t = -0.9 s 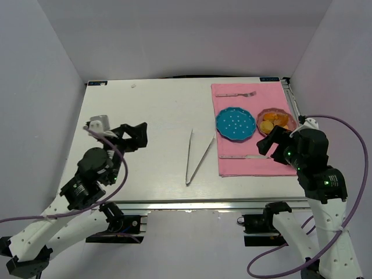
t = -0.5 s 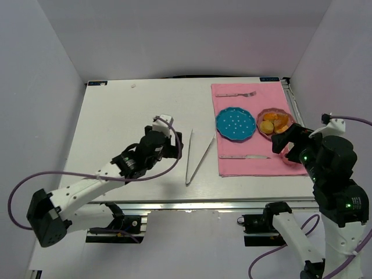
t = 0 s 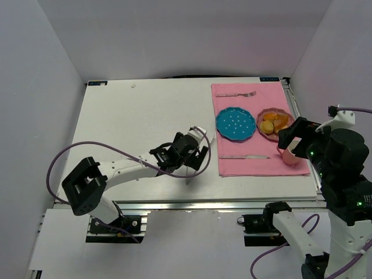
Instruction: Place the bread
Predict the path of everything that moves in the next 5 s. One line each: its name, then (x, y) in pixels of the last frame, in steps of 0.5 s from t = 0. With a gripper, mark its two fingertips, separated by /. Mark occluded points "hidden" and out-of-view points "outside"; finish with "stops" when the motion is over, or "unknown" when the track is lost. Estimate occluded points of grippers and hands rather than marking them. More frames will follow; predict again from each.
metal tongs: (196, 158) (196, 158) (196, 158) (196, 158) (197, 158) (212, 126) (234, 118) (245, 125) (249, 132) (251, 134) (252, 135)
robot's left gripper: (183, 150)/(199, 159) (186, 157)/(201, 166) (186, 160)/(203, 166) (187, 161)/(202, 167) (189, 163)/(199, 166) (207, 128)/(216, 130) (228, 118)/(238, 123) (236, 127)/(244, 134) (238, 135)/(246, 142) (243, 132)/(251, 140) (242, 136)/(251, 144)
robot's right gripper: (281, 131)/(305, 136) (280, 135)/(303, 141) (278, 137)/(301, 143) (278, 138)/(301, 144) (278, 138)/(301, 144) (277, 138)/(300, 143) (305, 124)/(329, 135) (326, 120)/(350, 134) stops

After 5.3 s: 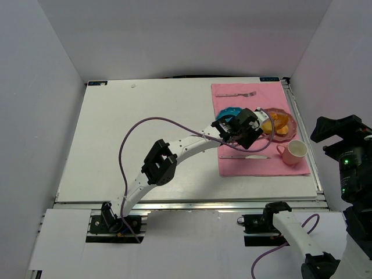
metal tongs: (253, 135) (250, 134) (245, 130) (232, 125) (222, 125) (221, 127) (216, 125) (196, 128) (181, 147) (193, 157) (196, 159)
round yellow bread: (267, 127) (265, 125) (261, 121) (247, 111) (233, 112) (231, 117) stops
robot's left gripper: (242, 135)/(251, 144) (243, 137)/(248, 142) (240, 131)/(245, 135) (224, 130)/(228, 133) (214, 126)/(218, 129) (213, 127)/(222, 133) (213, 126)/(221, 131) (188, 130)/(198, 132) (181, 150)/(190, 149) (190, 161)/(200, 160) (189, 163)/(206, 161)
robot's right gripper: (322, 117)/(347, 132) (322, 117)/(346, 132) (317, 118)/(341, 132) (318, 122)/(341, 136) (318, 122)/(340, 136) (315, 123)/(338, 136) (313, 123)/(336, 137) (308, 127)/(330, 140) (304, 129)/(325, 141) (303, 130)/(323, 142) (301, 131)/(322, 142)

